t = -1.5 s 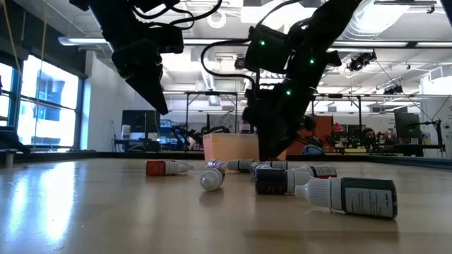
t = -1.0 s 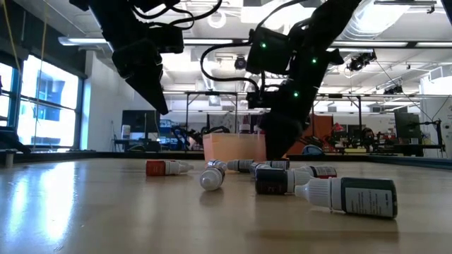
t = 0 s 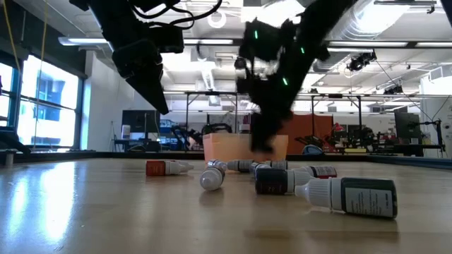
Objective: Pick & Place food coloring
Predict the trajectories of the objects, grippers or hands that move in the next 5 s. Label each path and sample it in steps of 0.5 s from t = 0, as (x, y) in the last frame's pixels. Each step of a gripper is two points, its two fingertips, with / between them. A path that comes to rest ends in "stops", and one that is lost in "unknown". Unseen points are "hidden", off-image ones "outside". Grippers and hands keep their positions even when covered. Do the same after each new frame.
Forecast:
white-capped food coloring bottle: (271, 167) (271, 167) (271, 167) (271, 167) (271, 167) (272, 167) (272, 167) (250, 138) (222, 109) (227, 130) hidden
robot's left gripper: (167, 112)/(167, 112) (170, 110)/(171, 110) (170, 110)/(171, 110) (167, 121)/(166, 119) (169, 144)/(163, 141) (170, 170)/(165, 172) (171, 170)/(166, 173) (172, 162)/(167, 165) (179, 156)/(174, 158) (180, 154)/(177, 158) (180, 155)/(172, 159)
robot's right gripper: (253, 149)/(254, 148) (224, 111)/(226, 111) (223, 120)/(226, 118) (226, 101)/(227, 100) (274, 135)/(271, 134) (281, 169)/(278, 168) (274, 172)/(272, 172) (255, 151)/(255, 152) (224, 111)/(227, 110) (223, 126)/(226, 124) (229, 80)/(232, 79)

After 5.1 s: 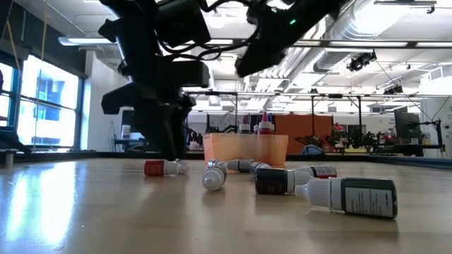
white-capped food coloring bottle: (180, 167) (182, 167) (195, 155) (235, 109) (223, 133) hidden hidden hidden hidden hidden hidden
dark red food coloring bottle: (313, 174) (313, 174) (313, 174) (313, 174) (313, 174) (313, 174) (313, 174) (313, 174) (322, 175) (323, 176) (283, 129)
robot's left gripper: (183, 155)/(173, 159) (192, 168)/(178, 174) (194, 168)/(186, 171) (246, 97)/(246, 99) (227, 137)/(229, 137) (225, 146)/(229, 147) (226, 96)/(231, 92) (198, 80)/(203, 78) (188, 92)/(192, 88) (195, 87)/(198, 81) (195, 85)/(198, 78)
robot's right gripper: (238, 73)/(240, 75) (307, 117)/(304, 120) (331, 149)/(327, 149) (332, 149)/(328, 150) (330, 148)/(326, 149) (305, 132)/(302, 133) (310, 127)/(297, 129) (314, 148)/(300, 149) (320, 179)/(304, 175) (313, 179)/(300, 176) (260, 121)/(258, 121)

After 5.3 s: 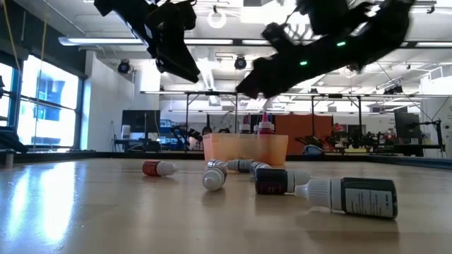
red food coloring bottle: (160, 169) (160, 169) (160, 169) (160, 169) (160, 169) (159, 168) (159, 168) (172, 154) (205, 120) (239, 87) hidden
dark red food coloring bottle: (251, 90) (236, 119) hidden hidden hidden hidden hidden hidden hidden hidden hidden
robot's left gripper: (198, 80)/(199, 73) (192, 85)/(192, 79) (183, 91)/(183, 86) (179, 90)/(176, 80) (161, 115)/(145, 105) (174, 153)/(160, 149) (175, 172)/(163, 172) (172, 174)/(168, 174) (208, 140)/(208, 140) (247, 86)/(249, 86) (239, 134)/(244, 133)
robot's right gripper: (238, 88)/(241, 87) (226, 128)/(229, 127) (224, 130)/(227, 129) (223, 112)/(229, 110) (253, 68)/(256, 71) (262, 89)/(264, 92) (253, 72)/(252, 71) (276, 84)/(275, 81) (324, 72)/(318, 72) (320, 28)/(320, 30) (320, 22)/(319, 25)

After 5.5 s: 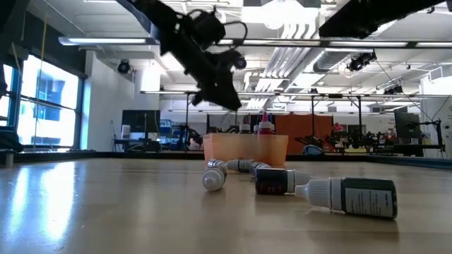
dark food coloring bottle: (239, 166) (239, 166) (239, 166) (238, 151) (235, 112) (231, 99) (227, 118) hidden hidden hidden hidden
robot's left gripper: (238, 110)/(241, 108) (207, 85)/(210, 84) (167, 78)/(169, 77) (171, 84)/(173, 83) (175, 81)/(176, 80) (174, 82)/(175, 80) (162, 102)/(163, 101) (192, 125)/(191, 123) (219, 146)/(207, 147) (222, 141)/(210, 138) (224, 149)/(212, 147)
robot's right gripper: (319, 30)/(319, 33) (273, 60)/(272, 62) (249, 110)/(249, 113) (236, 168)/(239, 166) (235, 162)/(237, 161) (225, 113)/(228, 111) (221, 116)/(225, 112) (241, 75)/(242, 73) (280, 65)/(280, 66) (275, 65)/(276, 66) (275, 62)/(277, 65)

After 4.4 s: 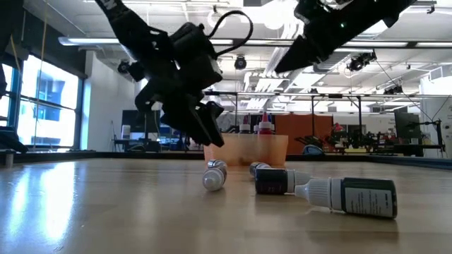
white-capped food coloring bottle: (218, 167) (218, 167) (225, 165) (234, 159) (248, 140) (245, 117) (230, 128) hidden hidden hidden hidden
robot's left gripper: (221, 145)/(209, 144) (223, 139)/(211, 136) (226, 171)/(214, 172) (225, 171)/(221, 171) (254, 139)/(254, 135) (240, 114)/(241, 114) (230, 128)/(232, 128) (226, 137)/(229, 138) (195, 97)/(198, 96) (163, 108)/(159, 107) (157, 134)/(149, 133)
robot's right gripper: (276, 71)/(277, 72) (275, 62)/(277, 65) (275, 63)/(278, 66) (276, 64)/(278, 67) (274, 62)/(276, 64) (283, 42)/(285, 43) (286, 40)/(288, 41) (285, 40)/(288, 41) (279, 39)/(279, 42) (260, 56)/(250, 60) (264, 138)/(247, 137)

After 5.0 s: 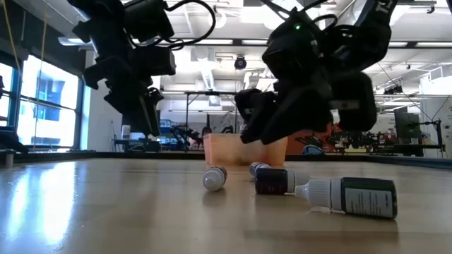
white-capped food coloring bottle: (261, 170) (261, 171) (249, 159) (222, 112) (230, 127) hidden hidden hidden hidden hidden hidden
black food coloring bottle: (285, 181) (285, 181) (285, 181) (285, 181) (285, 181) (285, 181) (285, 181) (285, 181) (278, 172) (262, 147) (246, 123)
robot's left gripper: (157, 134)/(149, 133) (156, 133)/(148, 130) (156, 133)/(148, 130) (168, 128)/(162, 124) (173, 126)/(167, 121) (171, 128)/(164, 122) (171, 126)/(165, 119) (170, 125)/(164, 116) (171, 126)/(166, 118) stops
robot's right gripper: (264, 138)/(247, 137) (271, 184)/(253, 178) (262, 190)/(251, 187) (222, 96)/(225, 93) (228, 123)/(231, 120) (225, 89)/(227, 88) (262, 103)/(252, 108) (290, 115)/(273, 119) (282, 176)/(271, 170) (275, 198)/(271, 192) (229, 82)/(234, 81)

